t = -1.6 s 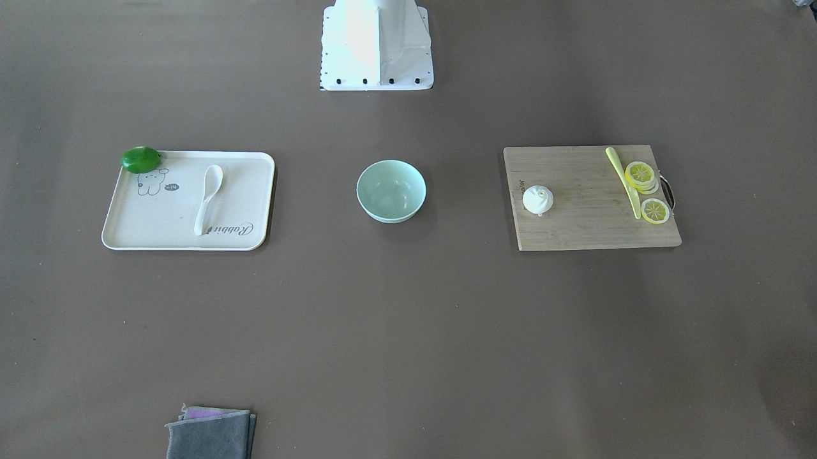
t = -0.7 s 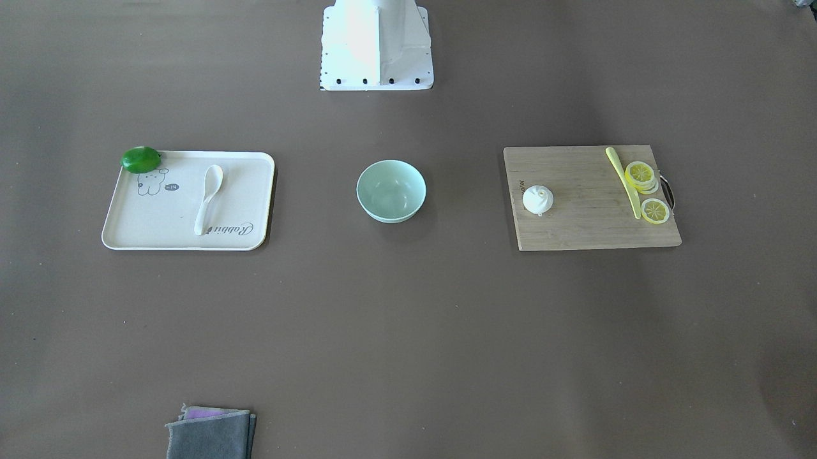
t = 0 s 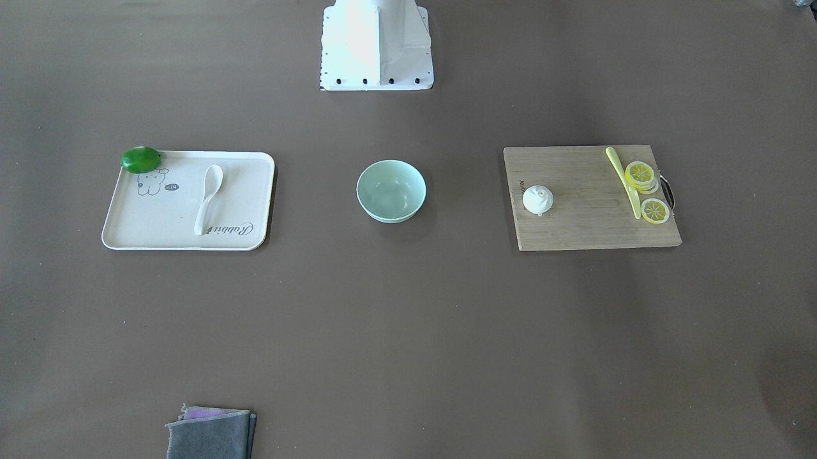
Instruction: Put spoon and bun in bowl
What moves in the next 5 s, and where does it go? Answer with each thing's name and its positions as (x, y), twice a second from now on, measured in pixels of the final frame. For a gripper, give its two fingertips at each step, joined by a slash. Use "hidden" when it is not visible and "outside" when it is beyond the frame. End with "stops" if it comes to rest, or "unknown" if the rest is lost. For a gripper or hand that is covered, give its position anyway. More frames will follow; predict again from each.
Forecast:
white ceramic spoon: (209, 196) (209, 196) (209, 196) (209, 196) (209, 196) (209, 196) (209, 196) (215, 195) (228, 191) (240, 188) (287, 187)
robot's left gripper: outside outside outside/(808, 200) (774, 235)/(728, 220) (707, 234)/(663, 221) stops
robot's right gripper: outside outside (120, 239)/(69, 245) (201, 223)/(151, 223) (233, 211)/(188, 208) (228, 211)/(198, 208) (217, 211)/(193, 209) (215, 212)/(192, 210) (214, 215)/(197, 214) (220, 208)/(212, 208) (287, 192)/(279, 191)

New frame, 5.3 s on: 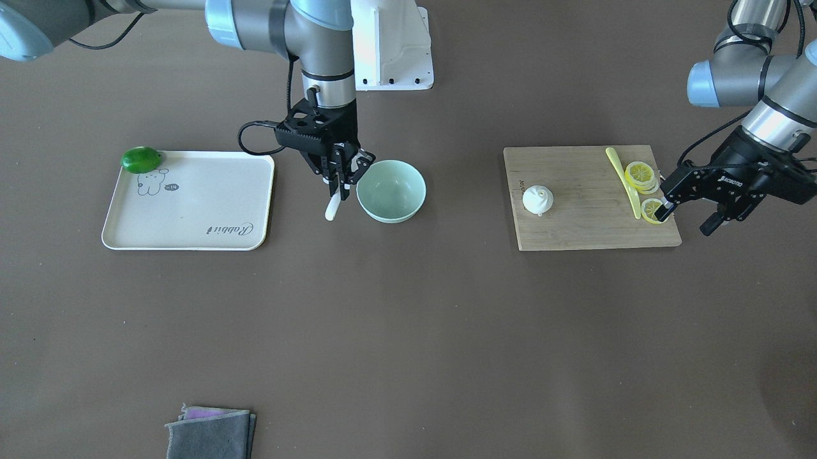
white ceramic spoon: (340, 187) (368, 207) (374, 215) (368, 217) (368, 217) (368, 217) (368, 217) (368, 217) (368, 217) (365, 219) (362, 223)
robot's left gripper: (702, 233)/(658, 219) (701, 233)/(658, 219) (690, 231)/(648, 217) (645, 224)/(604, 211) (635, 223)/(595, 211) (637, 227)/(596, 215) (643, 229)/(600, 217) (643, 230)/(599, 217) (644, 231)/(600, 217) stops
robot's right gripper: (342, 198)/(334, 196) (383, 209)/(374, 207) (375, 199)/(343, 192) (345, 189)/(296, 182) (337, 191)/(287, 185) (330, 211)/(282, 201) (337, 241)/(293, 226) (351, 259)/(317, 247) (373, 246)/(344, 235) (375, 236)/(359, 229) (364, 240)/(361, 239)

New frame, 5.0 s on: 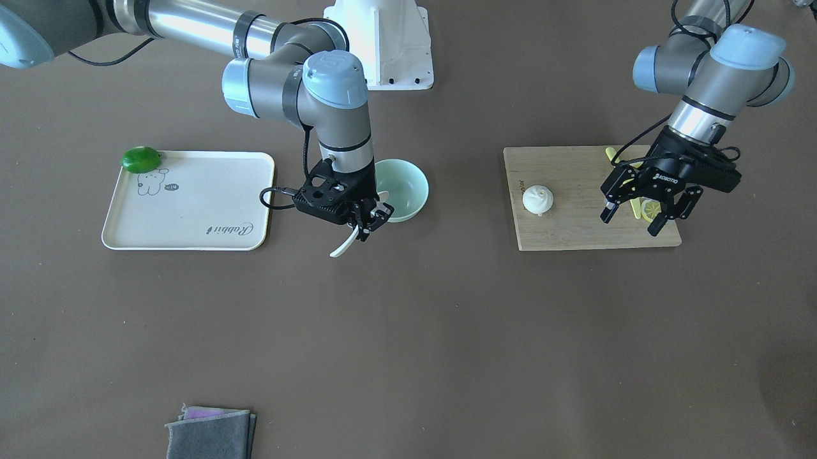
white ceramic spoon: (361, 223) (369, 212) (376, 201) (383, 190) (386, 186) (389, 183) (389, 188) (389, 195) (388, 202) stops
robot's left gripper: (649, 234)/(604, 221) (648, 236)/(604, 224) (649, 237)/(606, 226) (647, 237)/(604, 227) (648, 242)/(605, 232) (648, 243)/(605, 234) (648, 243)/(605, 233) (626, 234)/(585, 225) (574, 213)/(533, 201) (566, 211)/(527, 197) (552, 210)/(528, 202)
robot's right gripper: (364, 240)/(361, 239) (383, 202)/(380, 201) (388, 189)/(385, 188) (381, 201)/(377, 200) (389, 194)/(386, 193) (393, 194)/(387, 193) (404, 198)/(375, 191) (402, 207)/(352, 196) (319, 221)/(259, 220) (259, 225)/(196, 233) (253, 227)/(191, 234)

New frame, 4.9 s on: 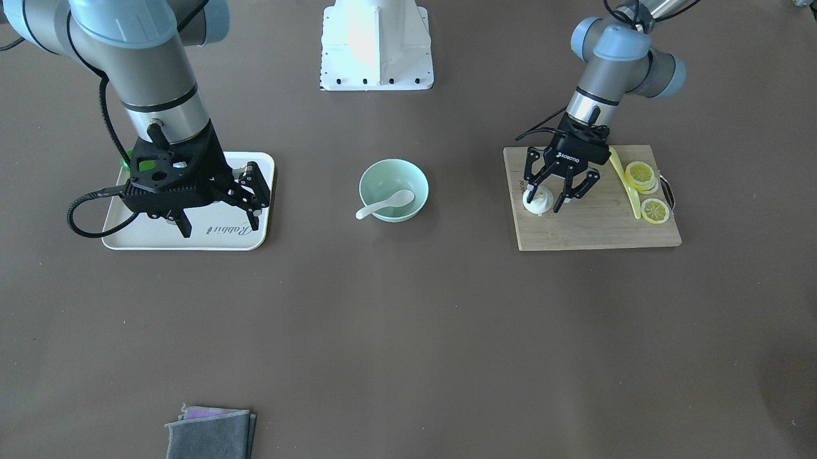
white steamed bun: (537, 199) (489, 200) (441, 201) (407, 199) stops
robot's left gripper: (555, 211)/(529, 202) (534, 204)/(525, 201) (458, 205)/(451, 202) (405, 206)/(399, 204) (423, 200)/(383, 182) (484, 219)/(438, 204) (678, 224)/(622, 206) outside/(811, 180) outside outside outside
robot's right gripper: (254, 227)/(191, 234) (252, 228)/(189, 234) (241, 224)/(179, 230) (233, 220)/(171, 225) (234, 220)/(172, 226) (201, 228)/(138, 232) (66, 228)/outside outside outside outside outside

